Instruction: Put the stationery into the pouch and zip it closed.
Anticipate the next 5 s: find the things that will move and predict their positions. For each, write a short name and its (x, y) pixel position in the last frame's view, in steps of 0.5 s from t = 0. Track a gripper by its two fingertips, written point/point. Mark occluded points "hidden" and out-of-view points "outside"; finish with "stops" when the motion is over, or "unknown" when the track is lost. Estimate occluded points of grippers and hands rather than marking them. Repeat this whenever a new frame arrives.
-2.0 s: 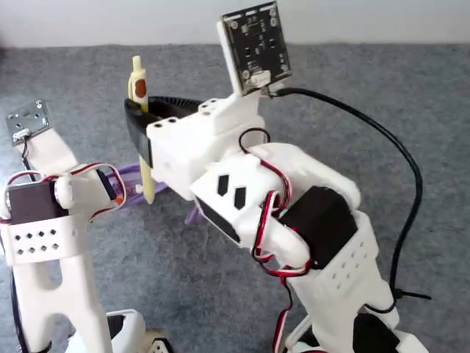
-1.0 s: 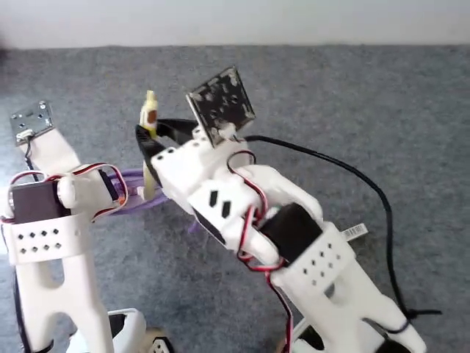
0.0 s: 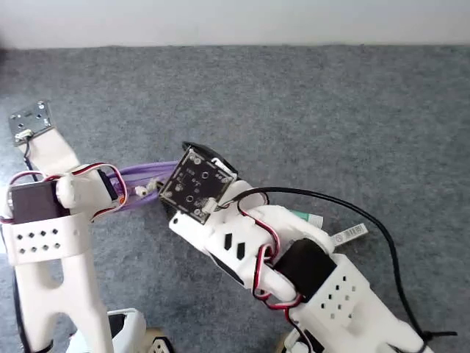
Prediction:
green and white glue stick: (296, 217) hidden hidden hidden (298, 230) (268, 215) (220, 191) (146, 152) (137, 149) (132, 156) (131, 174)
right gripper: (159, 190)/(184, 143) (267, 185)/(273, 174) (272, 217)/(284, 193) (272, 232)/(283, 205) (279, 230)/(289, 214) (247, 213)/(263, 200) (196, 188)/(217, 173) (121, 149)/(144, 131) (113, 145)/(136, 130) (112, 152)/(134, 138) (122, 156)/(151, 140)

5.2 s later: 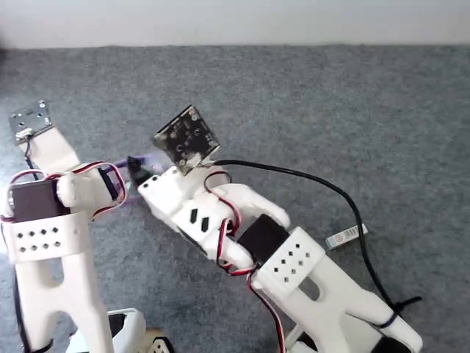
white eraser with barcode: (347, 236) (347, 236) (347, 236) (347, 236) (346, 237) (339, 235) (302, 215) (193, 157) (144, 151) (138, 163) (138, 176)
right gripper: (129, 157)/(163, 140) (198, 119)/(229, 103) (306, 185)/(338, 180) (342, 216)/(377, 221) (342, 227)/(370, 237) (336, 223)/(349, 230) (297, 199)/(312, 202) (178, 153)/(201, 145) (129, 151)/(151, 140) (143, 165)/(166, 152) (169, 180)/(193, 166)

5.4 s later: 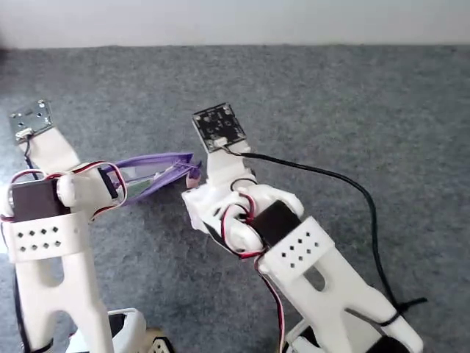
purple mesh zipper pouch: (144, 179) (144, 179) (144, 179) (144, 178) (146, 176) (159, 167) (217, 142) (264, 155) (278, 152) (278, 148) (281, 144)
yellow pen: (156, 179) (156, 179) (156, 179) (156, 179) (157, 179) (168, 173) (215, 155) (244, 170) (251, 162) (251, 154) (253, 153)
orange and black marker: hidden hidden hidden hidden hidden hidden (189, 107) hidden (286, 146) (286, 143) hidden
white and cream pen: (150, 181) (150, 181) (150, 181) (150, 181) (152, 180) (164, 173) (208, 149) hidden hidden hidden hidden
left gripper: (117, 182)/(119, 187) (117, 182)/(119, 187) (117, 182)/(119, 187) (121, 180)/(123, 184) (130, 173)/(132, 177) (155, 158)/(157, 163) (234, 124)/(236, 131) (285, 138)/(290, 144) (262, 137)/(270, 142) (242, 161)/(265, 181) (242, 154)/(266, 182)
right gripper: (189, 193)/(214, 176) (186, 192)/(209, 176) (183, 190)/(204, 176) (183, 191)/(203, 179) (190, 196)/(208, 185) (201, 203)/(218, 195) (231, 216)/(248, 209) (273, 203)/(290, 199) (282, 183)/(300, 179) (284, 173)/(303, 170) (285, 173)/(303, 168)

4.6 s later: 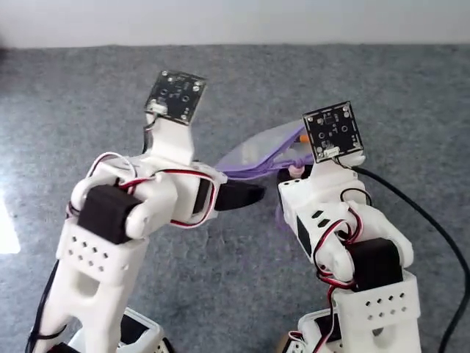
purple mesh zipper pouch: (278, 148) (282, 143) (286, 140) (285, 136) (283, 126) (270, 135) (283, 132) (299, 139) (304, 157) (332, 195) (332, 195)
yellow pen: (251, 153) (253, 153) hidden hidden hidden hidden (279, 149) (284, 167) (293, 196) (316, 213) (316, 213)
green and white glue stick: hidden hidden hidden hidden hidden hidden (259, 146) (262, 154) (267, 166) (295, 176) (295, 176)
white eraser with barcode: hidden hidden hidden hidden hidden hidden (255, 155) (259, 164) (267, 179) (289, 188) (289, 188)
orange and black marker: (286, 142) hidden hidden hidden (281, 132) hidden (270, 124) (274, 133) (279, 148) (311, 171) (311, 171)
white and cream pen: hidden hidden hidden hidden hidden hidden (278, 144) (283, 161) (290, 188) (316, 204) (316, 204)
left gripper: (239, 168)/(265, 191) (245, 153)/(268, 179) (261, 154)/(275, 170) (270, 162)/(274, 167) (262, 157)/(267, 161) (244, 167)/(250, 171) (228, 182)/(233, 184) (222, 189)/(241, 202) (222, 189)/(267, 222) (173, 185)/(217, 202) (126, 210)/(140, 212)
right gripper: (285, 172)/(304, 168) (285, 173)/(303, 168) (285, 173)/(303, 168) (292, 161)/(310, 157) (310, 132)/(328, 128) (318, 100)/(334, 94) (349, 71)/(365, 66) (360, 68)/(376, 64) (347, 81)/(363, 77) (389, 140)/(420, 143) (386, 165)/(411, 173)

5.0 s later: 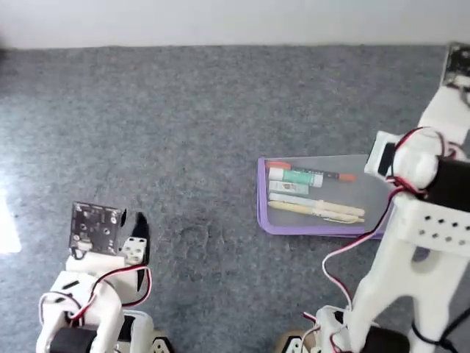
left gripper: (126, 210)/(140, 212) (134, 216)/(140, 218) (142, 222)/(148, 224) (135, 225)/(140, 224) stops
right gripper: (386, 165)/(411, 173) (360, 217)/(373, 219) (341, 225)/(350, 224) (313, 237)/(319, 235) (311, 253)/(317, 252) stops

